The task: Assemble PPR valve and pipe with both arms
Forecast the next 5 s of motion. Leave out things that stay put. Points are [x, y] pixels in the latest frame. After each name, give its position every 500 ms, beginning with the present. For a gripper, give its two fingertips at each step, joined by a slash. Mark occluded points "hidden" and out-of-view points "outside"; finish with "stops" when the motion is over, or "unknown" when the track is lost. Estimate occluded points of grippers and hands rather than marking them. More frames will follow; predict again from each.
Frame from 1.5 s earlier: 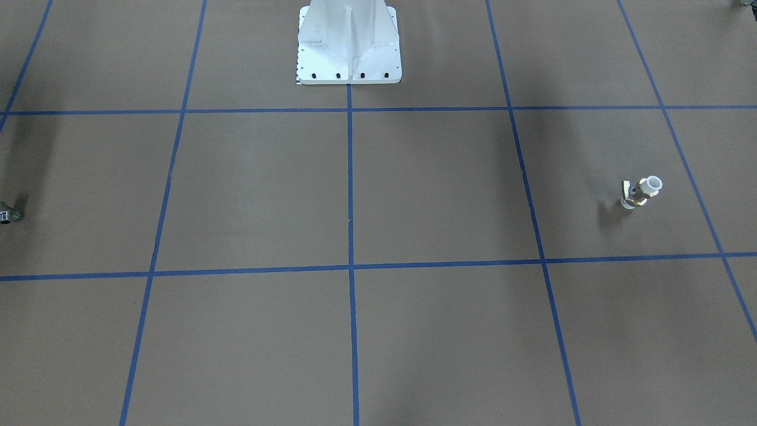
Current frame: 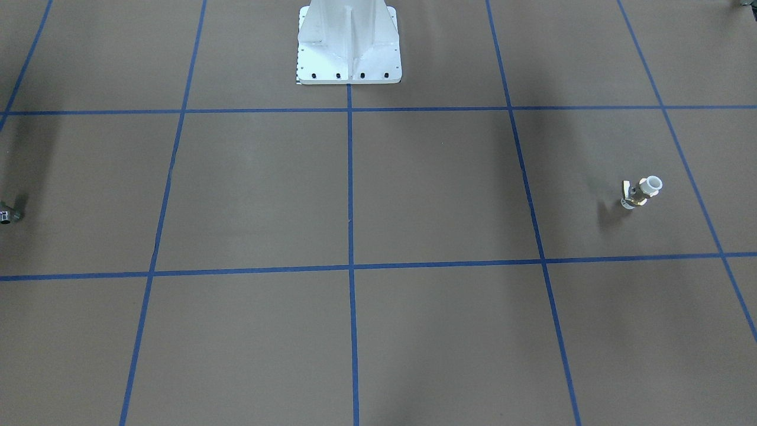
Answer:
white PPR valve with handle: [640, 193] [640, 193] [640, 193] [640, 193] [640, 193] [639, 192] [636, 191] [634, 190] [573, 197] [477, 208] [381, 220]
robot's left gripper: outside outside [748, 154]/[701, 150] [692, 178]/[650, 176] [677, 185]/[637, 182] [668, 188]/[629, 185] [663, 189]/[630, 187] [653, 189]/[633, 187] [627, 189]/[606, 187] [509, 191]/[487, 192] [389, 211]/[366, 212]

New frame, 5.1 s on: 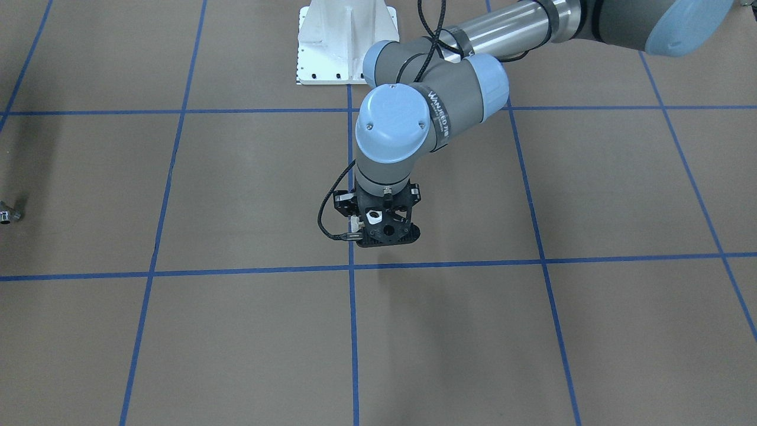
white PPR valve with handle: [370, 221] hidden hidden hidden [345, 220] stops
robot's left gripper: [384, 213]/[362, 215] [368, 214]/[346, 215] [361, 215]/[340, 215] [370, 215]/[332, 215] [370, 215]/[326, 214] [450, 194]/[403, 189] [596, 178]/[546, 168] [649, 178]/[598, 167] stops
robot's right gripper: outside outside outside outside outside outside outside outside [14, 198]/outside [28, 198]/outside [28, 201]/outside

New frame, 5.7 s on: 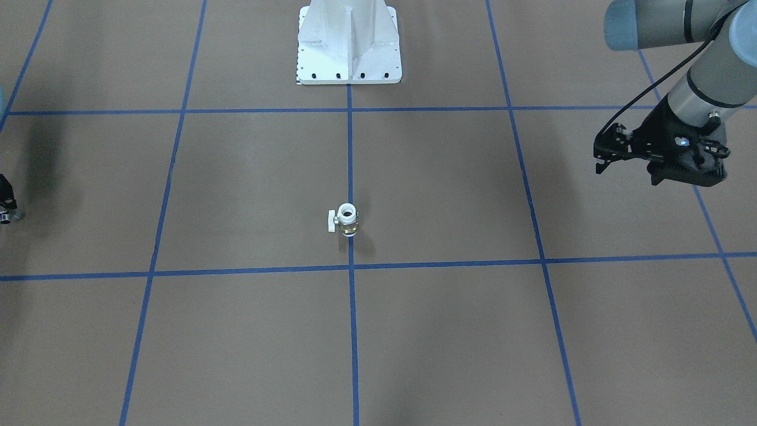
small metal pipe fitting: [8, 215] [5, 221] [60, 218] [149, 211] [237, 204] hidden hidden hidden hidden hidden hidden
robot's left gripper: [650, 181]/[599, 170] [650, 181]/[599, 170] [661, 181]/[610, 170] [730, 186]/[675, 173] [749, 186]/[696, 175] [751, 199]/[700, 189] stops
robot's right gripper: [26, 205]/[3, 212] [21, 209]/[8, 213] [18, 218]/[4, 222] [75, 224]/[58, 227] [236, 200]/[221, 201] [329, 192]/[314, 192] [341, 194]/[327, 194] [348, 201]/[334, 201] [352, 203]/[338, 203] stops

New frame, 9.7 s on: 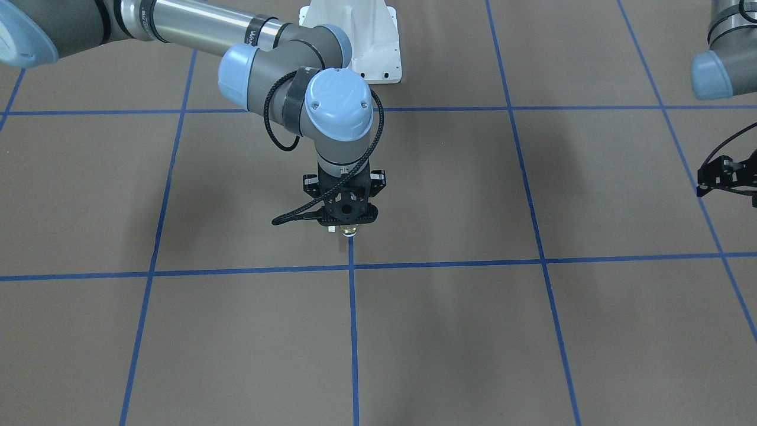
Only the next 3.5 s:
robot's left gripper: [752, 204]/[701, 193] outside/[708, 193] outside/[737, 190] outside outside outside outside outside
robot's right gripper: [361, 207]/[339, 208] [361, 186]/[310, 187] [175, 166]/[114, 166] outside outside outside outside outside

